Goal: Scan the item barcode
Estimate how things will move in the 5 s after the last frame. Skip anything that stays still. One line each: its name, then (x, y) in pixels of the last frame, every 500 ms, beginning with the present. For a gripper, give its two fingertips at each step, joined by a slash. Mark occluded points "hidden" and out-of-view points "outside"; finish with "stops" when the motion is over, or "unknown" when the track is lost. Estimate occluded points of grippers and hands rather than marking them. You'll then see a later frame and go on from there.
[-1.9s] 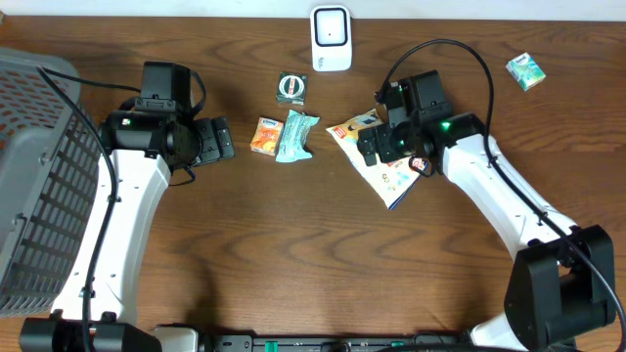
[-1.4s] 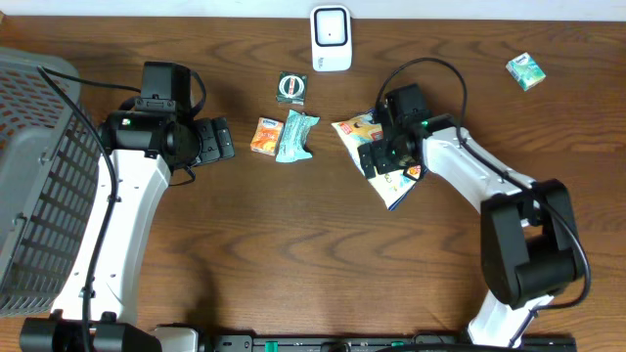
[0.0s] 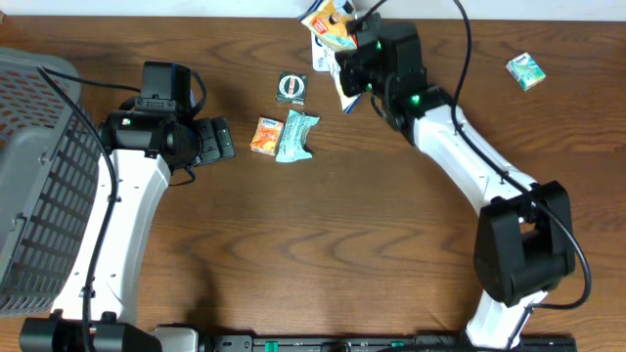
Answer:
yellow and white snack bag: (341, 49) (338, 27) (340, 23) (372, 20) (527, 82) (583, 100) (588, 102) stops
robot's right gripper: (338, 51)/(339, 51) (333, 25)/(335, 25) (342, 31)/(343, 30) (368, 9)/(370, 8) (539, 61)/(563, 61) (489, 70)/(523, 83) (367, 99)/(395, 107) (301, 127)/(324, 130) (291, 142)/(298, 144) (310, 108)/(313, 108) (302, 107)/(323, 107)

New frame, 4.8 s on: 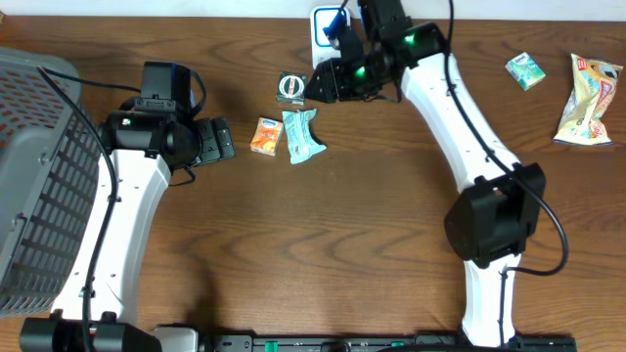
light teal wipes packet: (301, 136) (301, 136) (308, 128) (330, 89) (353, 43) (355, 46) (362, 52) (352, 17) (325, 10) (315, 15) (342, 14)
robot's right gripper: (305, 93)/(323, 92) (293, 131)/(312, 133) (299, 132)/(299, 132) (333, 73)/(333, 73) (354, 41)/(354, 41) (354, 41)/(354, 41) (360, 53)/(360, 53) (356, 7)/(356, 7) (328, 10)/(328, 10) (329, 19)/(329, 19) (358, 14)/(358, 14)

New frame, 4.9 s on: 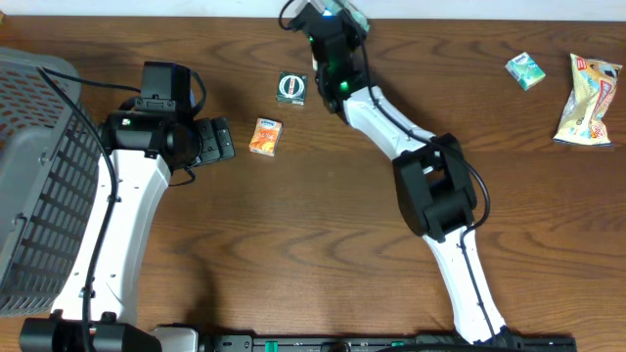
light teal wipes packet: (342, 14) hidden (558, 104) stops
orange tissue pack: (265, 137) (265, 137) (265, 137) (265, 137) (265, 137) (265, 137) (265, 137) (265, 137) (265, 137) (286, 127) (335, 103)
robot's right gripper: (347, 14)/(347, 14) outside (576, 70)/(600, 76) (494, 75)/(517, 84) (359, 78)/(392, 77) (279, 110)/(308, 107) (276, 123)/(298, 125) (260, 131)/(282, 137) (262, 136)/(278, 141) (279, 136)/(279, 136) (342, 103)/(342, 103)

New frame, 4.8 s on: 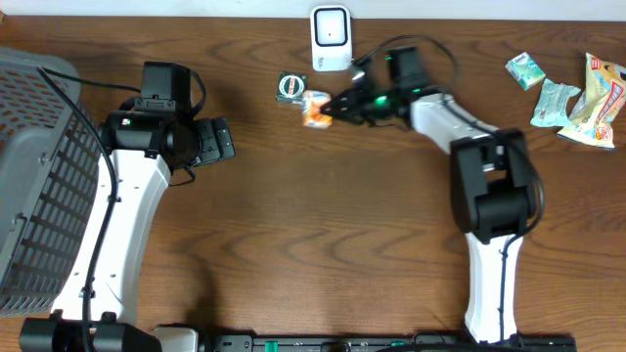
orange tissue pack: (317, 110) (361, 93) (375, 89) (349, 98) (334, 103) (331, 114) hidden hidden hidden hidden hidden
robot's right gripper: (322, 110)/(322, 110) (367, 95)/(367, 95) (379, 91)/(379, 91) (355, 98)/(355, 98) (342, 103)/(342, 103) (336, 115)/(336, 115) (362, 57)/(362, 57) (350, 21)/(350, 21) (351, 29)/(351, 29) (339, 20)/(339, 20) (369, 24)/(369, 24)

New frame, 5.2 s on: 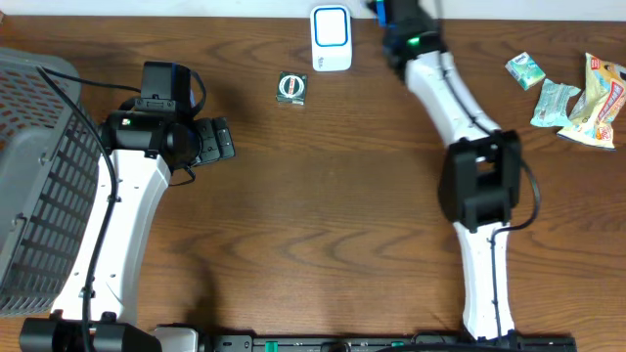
robot's right gripper: (427, 29)/(427, 29) (508, 68)/(527, 65) (448, 72)/(486, 73) (349, 73)/(380, 65) (270, 86)/(311, 75) (274, 73)/(315, 73) (276, 91)/(311, 91) (277, 92)/(307, 92) (281, 94)/(303, 92) (308, 115)/(328, 108) (341, 137)/(380, 120)

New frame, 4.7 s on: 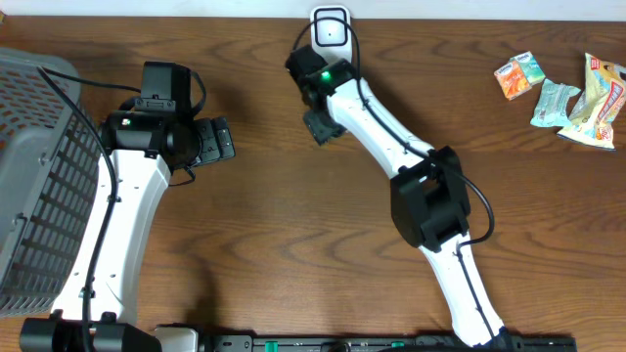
robot's right gripper: (326, 134)/(355, 116) (328, 141)/(368, 135) (325, 134)/(352, 143) (332, 116)/(366, 141) (339, 123)/(363, 142) (336, 136)/(363, 138) (348, 118)/(384, 90) (329, 106)/(373, 114) (327, 126)/(363, 148) (329, 117)/(364, 140) (338, 126)/(362, 142)

